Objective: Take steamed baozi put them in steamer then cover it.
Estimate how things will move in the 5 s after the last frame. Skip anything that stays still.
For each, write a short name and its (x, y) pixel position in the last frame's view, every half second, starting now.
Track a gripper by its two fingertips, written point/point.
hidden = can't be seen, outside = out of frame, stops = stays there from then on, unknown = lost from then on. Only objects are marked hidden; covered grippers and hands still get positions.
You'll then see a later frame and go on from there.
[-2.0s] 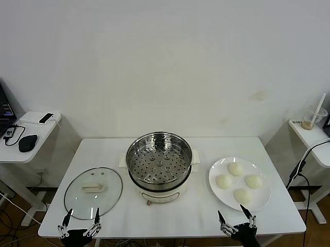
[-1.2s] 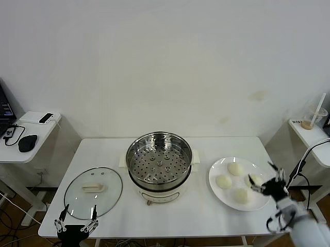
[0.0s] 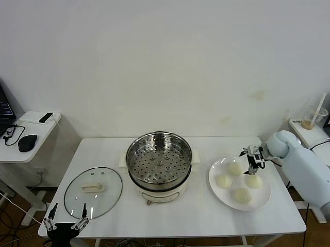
white baozi: (235, 169) (235, 169) (235, 169) (236, 166) (230, 142) (204, 136) (173, 136) (158, 143) (157, 147) stops
robot's left gripper: (59, 204)/(86, 204) (56, 204)/(83, 204) (56, 204)/(83, 204) (57, 204)/(84, 204) (58, 201)/(86, 202) (55, 199)/(83, 199) (49, 199)/(78, 198) (47, 198)/(76, 198) (47, 198)/(76, 197) (46, 195)/(75, 194) (48, 187)/(77, 188)
robot's right gripper: (240, 158)/(243, 175) (236, 161)/(240, 177) (235, 163)/(239, 176) (237, 161)/(240, 172) (227, 132)/(231, 144) (190, 111)/(196, 123) (159, 126)/(169, 136) (152, 143)/(163, 149) (151, 144)/(165, 150) (153, 133)/(169, 143) (194, 121)/(204, 139)

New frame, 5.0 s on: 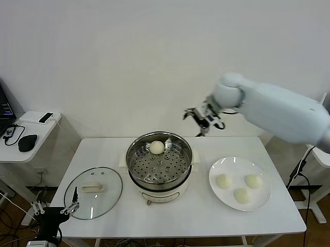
white baozi: (224, 181) (224, 181) (224, 181) (224, 181) (224, 181) (223, 180) (217, 161) (211, 137) (171, 134) (154, 144) (145, 156)
robot's right gripper: (194, 121)/(204, 139) (226, 148)/(232, 166) (228, 167)/(233, 185) (225, 171)/(229, 189) (223, 172)/(227, 189) (224, 175)/(226, 186) (228, 165)/(231, 176) (210, 129)/(212, 142) (164, 127)/(166, 141) (143, 147)/(143, 160) (143, 154)/(144, 168)

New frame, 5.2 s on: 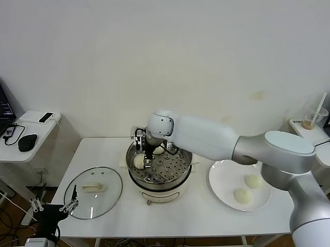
white baozi: (242, 196) (242, 196) (242, 196) (242, 196) (242, 196) (242, 196) (242, 194) (241, 176) (218, 139) (178, 140) (166, 155)
robot's left gripper: (47, 184)/(76, 185) (48, 183)/(77, 184) (51, 183)/(79, 185) (51, 186)/(79, 189) (50, 187)/(78, 190) (49, 188)/(77, 190) (49, 187)/(77, 190) (49, 186)/(77, 188) (44, 187)/(73, 189) (38, 188)/(68, 189) (33, 187)/(64, 188)
robot's right gripper: (145, 149)/(146, 167) (172, 133)/(175, 151) (216, 147)/(221, 166) (241, 170)/(246, 189) (247, 184)/(252, 203) (243, 188)/(248, 206) (243, 189)/(247, 201) (240, 166)/(243, 179) (213, 128)/(217, 141) (170, 134)/(177, 147) (155, 157)/(165, 168)

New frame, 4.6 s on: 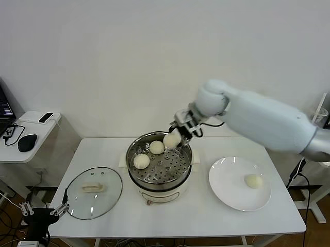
white baozi: (172, 140) (165, 158) (159, 172) stops
white baozi: (254, 181) (254, 181) (254, 181) (254, 181) (254, 181) (254, 181) (254, 181) (254, 181) (254, 181) (254, 180) (250, 166)
robot's left gripper: (37, 188)/(67, 189) (33, 187)/(64, 188) (33, 187)/(63, 188) (32, 186)/(63, 187) (35, 184)/(65, 185) (41, 182)/(70, 184) (46, 181)/(74, 184) stops
robot's right gripper: (166, 138)/(174, 151) (154, 159)/(165, 169) (153, 169)/(166, 176) (153, 163)/(170, 173) (168, 139)/(182, 154) (219, 144)/(226, 163) (255, 166)/(260, 184) (262, 173)/(266, 190) (256, 174)/(259, 190) (256, 175)/(258, 187) (254, 165)/(257, 177)

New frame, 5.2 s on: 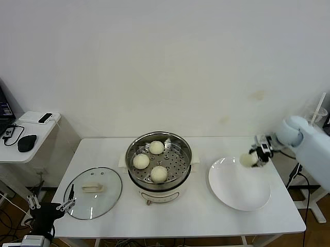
white baozi: (249, 160) (214, 140) (178, 143) (172, 154) (172, 158) stops
robot's left gripper: (45, 182)/(74, 185) (47, 181)/(75, 185) (44, 182)/(73, 185) (44, 181)/(73, 184) (43, 181)/(72, 184) (44, 181)/(72, 183) (46, 180)/(75, 181) (52, 181)/(79, 184) (62, 187)/(78, 198) (83, 186)/(89, 198) (86, 179)/(90, 191)
robot's right gripper: (247, 151)/(249, 163) (206, 126)/(210, 139) (178, 138)/(180, 151) (175, 150)/(176, 163) (175, 148)/(176, 165) (176, 134)/(177, 154) (174, 121)/(167, 141) (215, 124)/(196, 136) (263, 164)/(241, 166) (279, 181)/(255, 181) (280, 189)/(256, 188)

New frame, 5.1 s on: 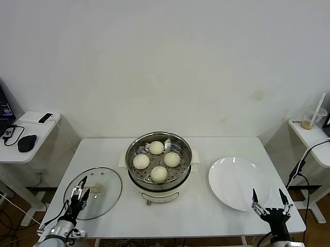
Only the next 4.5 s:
glass lid with cream handle: (93, 193) (93, 193) (93, 193) (88, 192) (74, 185) (76, 170) (105, 156) (133, 152) (153, 153) (157, 157)
robot's left gripper: (87, 177)/(90, 189) (89, 171)/(92, 183) (89, 174)/(91, 180) (87, 175)/(87, 176) (70, 168)/(71, 169) (66, 147)/(66, 148) (105, 136)/(105, 138) (133, 133)/(134, 134) (152, 134)/(152, 135) (156, 137)/(156, 138)
robot's right gripper: (280, 190)/(256, 188) (278, 193)/(253, 191) (276, 192)/(251, 191) (272, 191)/(248, 190) (269, 189)/(245, 189) (265, 190)/(241, 190) (258, 192)/(235, 193) (251, 191)/(229, 194) (247, 193)/(226, 197) (244, 194)/(223, 198)

